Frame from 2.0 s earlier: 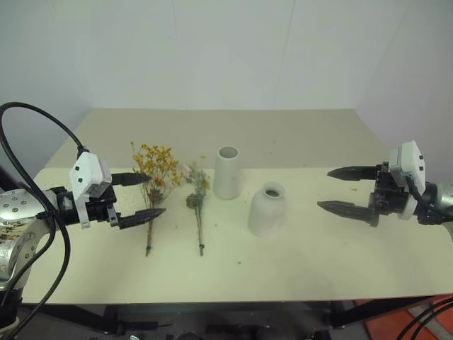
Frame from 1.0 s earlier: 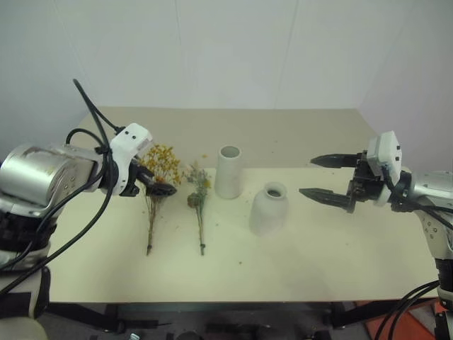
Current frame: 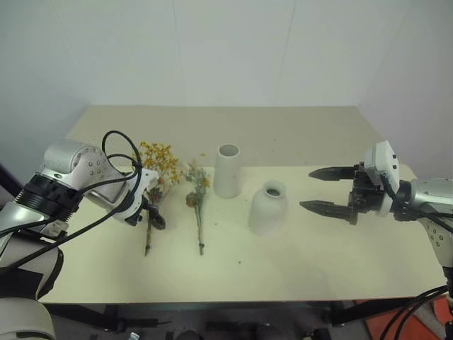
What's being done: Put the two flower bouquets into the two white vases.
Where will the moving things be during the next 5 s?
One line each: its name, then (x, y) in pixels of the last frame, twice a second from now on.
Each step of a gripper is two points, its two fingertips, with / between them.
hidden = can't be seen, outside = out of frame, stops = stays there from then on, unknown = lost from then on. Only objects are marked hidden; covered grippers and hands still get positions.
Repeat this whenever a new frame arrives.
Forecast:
yellow flower bouquet: (155, 187) (160, 183) (171, 183) (133, 114) (196, 38) (233, 35) (245, 58) (242, 82) (237, 122) (233, 120) (233, 120)
left gripper: (141, 222)/(163, 228) (157, 220)/(170, 224) (154, 203)/(158, 205) (128, 160)/(133, 161) (200, 95)/(205, 96) (241, 91)/(246, 92) (243, 111)/(247, 113) (232, 128)/(241, 131) (200, 148)/(224, 160) (185, 196)/(204, 204) (194, 211)/(208, 217)
right gripper: (308, 175)/(299, 203) (309, 174)/(299, 203) (309, 175)/(300, 204) (302, 157)/(292, 184) (277, 144)/(267, 166) (273, 149)/(260, 169) (273, 149)/(260, 169) (275, 149)/(262, 169) (273, 151)/(261, 172) (265, 154)/(256, 180) (260, 160)/(252, 187)

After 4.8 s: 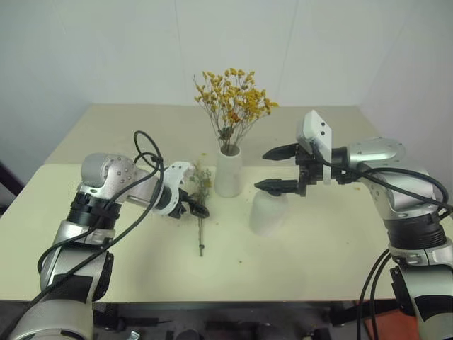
green bouquet with yellow ball flower: (200, 202) (202, 202) (200, 198) (163, 181) (145, 122) (145, 58) (184, 52) (246, 73) (298, 93) (294, 135) (293, 161)
left gripper: (191, 208)/(208, 215) (198, 216)/(209, 219) (193, 206)/(197, 208) (157, 188)/(161, 190) (147, 146)/(152, 147) (160, 94)/(165, 96) (197, 92)/(202, 94) (248, 119)/(252, 121) (292, 142)/(295, 144) (273, 155)/(284, 171) (235, 170)/(250, 193)
right gripper: (262, 157)/(253, 185) (258, 163)/(250, 191) (258, 165)/(249, 193) (260, 166)/(251, 194) (261, 166)/(253, 194) (272, 166)/(262, 192) (288, 166)/(276, 192) (304, 168)/(289, 194) (316, 172)/(299, 198) (316, 173)/(299, 199) (321, 178)/(305, 202)

